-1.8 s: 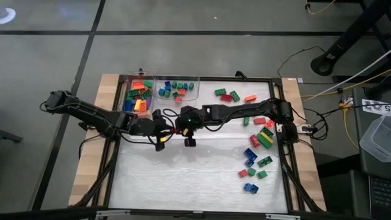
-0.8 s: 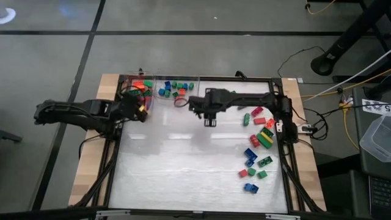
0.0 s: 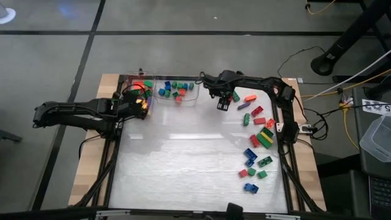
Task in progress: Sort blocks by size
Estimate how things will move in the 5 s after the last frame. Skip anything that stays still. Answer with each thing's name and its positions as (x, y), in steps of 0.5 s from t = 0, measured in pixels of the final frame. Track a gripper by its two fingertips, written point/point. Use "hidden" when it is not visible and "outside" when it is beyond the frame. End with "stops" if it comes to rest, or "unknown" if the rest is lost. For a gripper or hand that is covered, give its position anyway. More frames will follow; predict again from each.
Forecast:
long red brick: (226, 98) (226, 98) (224, 101) (205, 124) (194, 132) (182, 140) (178, 140) (177, 140) (175, 133) (164, 112) hidden
robot's left gripper: (136, 98)/(142, 101) (136, 98)/(142, 101) (140, 98)/(145, 101) (158, 111)/(161, 116) (167, 133)/(167, 139) (176, 138)/(176, 144) (178, 136)/(178, 142) (178, 137)/(178, 141) (177, 134)/(177, 138) (163, 109)/(165, 111) (140, 93)/(143, 95)
robot's right gripper: (227, 101)/(229, 94) (225, 102)/(227, 95) (221, 107)/(222, 105) (205, 128)/(205, 125) (184, 146)/(183, 143) (180, 145)/(179, 141) (177, 145)/(177, 141) (176, 144)/(176, 141) (179, 141)/(179, 132) (209, 118)/(209, 108) (227, 108)/(229, 100)

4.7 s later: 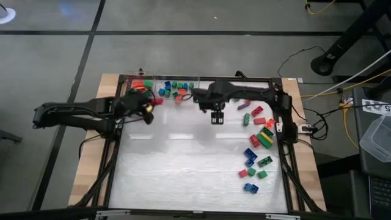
long red brick: (157, 101) hidden (146, 95) stops
long purple brick: (244, 106) (244, 106) (244, 106) (243, 109) (227, 115) (196, 115) (171, 115) (166, 115) (164, 114) (161, 113) (156, 110)
robot's left gripper: (154, 100)/(156, 103) (137, 92)/(142, 94) (137, 93)/(143, 96) (137, 93)/(143, 96) (144, 92)/(150, 96) (159, 106)/(162, 111) (163, 116)/(163, 123) (166, 113)/(167, 120) (167, 113)/(168, 117) (167, 115)/(168, 116) (158, 106)/(159, 107)
robot's right gripper: (217, 114)/(218, 105) (233, 109)/(235, 102) (243, 110)/(244, 102) (241, 111)/(241, 109) (226, 120)/(226, 117) (193, 123)/(193, 120) (169, 115)/(169, 113) (163, 116)/(163, 114) (161, 115)/(160, 112) (161, 115)/(161, 110) (177, 100)/(179, 91)

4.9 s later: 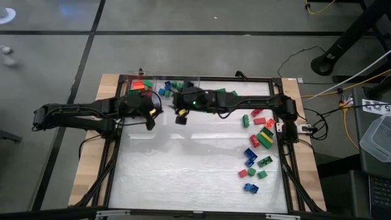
long purple brick: (156, 110) hidden hidden (145, 101) (145, 101) (145, 101) (145, 101) (145, 101) hidden hidden (145, 101)
clear plastic container: (177, 89) (177, 89) (177, 89) (177, 89) (177, 89) (177, 89) (177, 89) (177, 89) (177, 89) (179, 98) (178, 94)
robot's left gripper: (162, 109)/(163, 110) (142, 95)/(143, 96) (137, 92)/(142, 95) (137, 92)/(142, 95) (137, 92)/(142, 95) (137, 92)/(142, 95) (137, 92)/(142, 95) (137, 92)/(142, 95) (140, 94)/(145, 98) (150, 104)/(154, 109) (152, 109)/(156, 114)
robot's right gripper: (169, 104)/(171, 95) (213, 94)/(214, 86) (219, 91)/(221, 84) (221, 93)/(221, 86) (221, 92)/(221, 86) (224, 95)/(224, 89) (225, 98)/(224, 92) (221, 101)/(221, 97) (221, 115)/(221, 113) (212, 139)/(212, 136) (205, 129)/(204, 126)

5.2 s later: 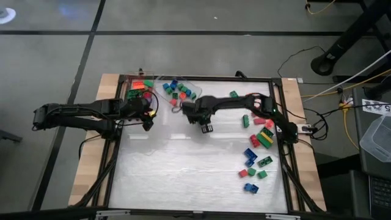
clear plastic container: (177, 92) (176, 84) stops
robot's left gripper: (153, 110)/(156, 115) (153, 111)/(156, 116) (154, 113)/(157, 118) (160, 127)/(161, 133) (162, 129)/(162, 135) stops
robot's right gripper: (204, 120)/(203, 117) (206, 106)/(206, 104) (207, 121)/(207, 117) (194, 134)/(193, 131) (168, 138)/(167, 134) (168, 134)/(168, 130) (167, 134)/(167, 130) (171, 136)/(171, 132) (166, 139)/(166, 135) stops

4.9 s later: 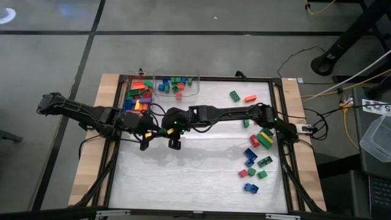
long green brick: (162, 131) (164, 122) (154, 107) (144, 92) (144, 92) (144, 92) (144, 92) hidden (143, 92) stops
long green brick: (235, 96) (235, 96) (235, 96) (235, 96) (235, 96) (235, 96) (231, 102) hidden (179, 130) (174, 134) (176, 139)
robot's left gripper: (164, 131)/(164, 134) (163, 120)/(164, 123) (141, 94)/(145, 96) (133, 95)/(138, 96) (134, 97)/(140, 99) (134, 97)/(140, 99) (135, 98)/(141, 100) (140, 99)/(145, 102) (159, 116)/(160, 121) (167, 130)/(167, 136) (172, 134)/(172, 141)
robot's right gripper: (164, 138)/(164, 134) (176, 132)/(178, 123) (209, 106)/(211, 98) (221, 97)/(224, 89) (231, 99)/(235, 93) (232, 99)/(236, 93) (229, 105)/(231, 103) (221, 118)/(222, 116) (192, 132)/(192, 129) (173, 138)/(173, 134) (175, 141)/(176, 138)

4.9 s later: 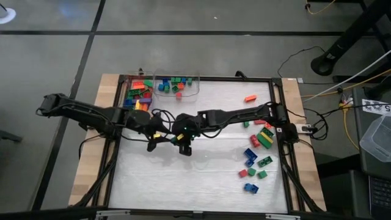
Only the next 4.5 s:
long green brick: (176, 139) (177, 137) (176, 137) (173, 137) (172, 136) (172, 134) (173, 131) (151, 104) (141, 93) (138, 93)
robot's left gripper: (172, 134)/(171, 140) (172, 135)/(172, 141) (173, 135)/(172, 141) (173, 135)/(172, 141) (173, 136)/(172, 139) (173, 137)/(172, 139) (170, 129)/(170, 132) (141, 97)/(144, 99) (133, 95)/(138, 97) (137, 98)/(141, 100)
robot's right gripper: (174, 142)/(174, 138) (179, 141)/(180, 137) (175, 141)/(176, 137) (172, 143)/(172, 140) (172, 142)/(173, 139) (173, 144)/(174, 140) (191, 144)/(193, 136) (219, 154)/(220, 145) (236, 173)/(236, 163) (239, 179)/(239, 168)

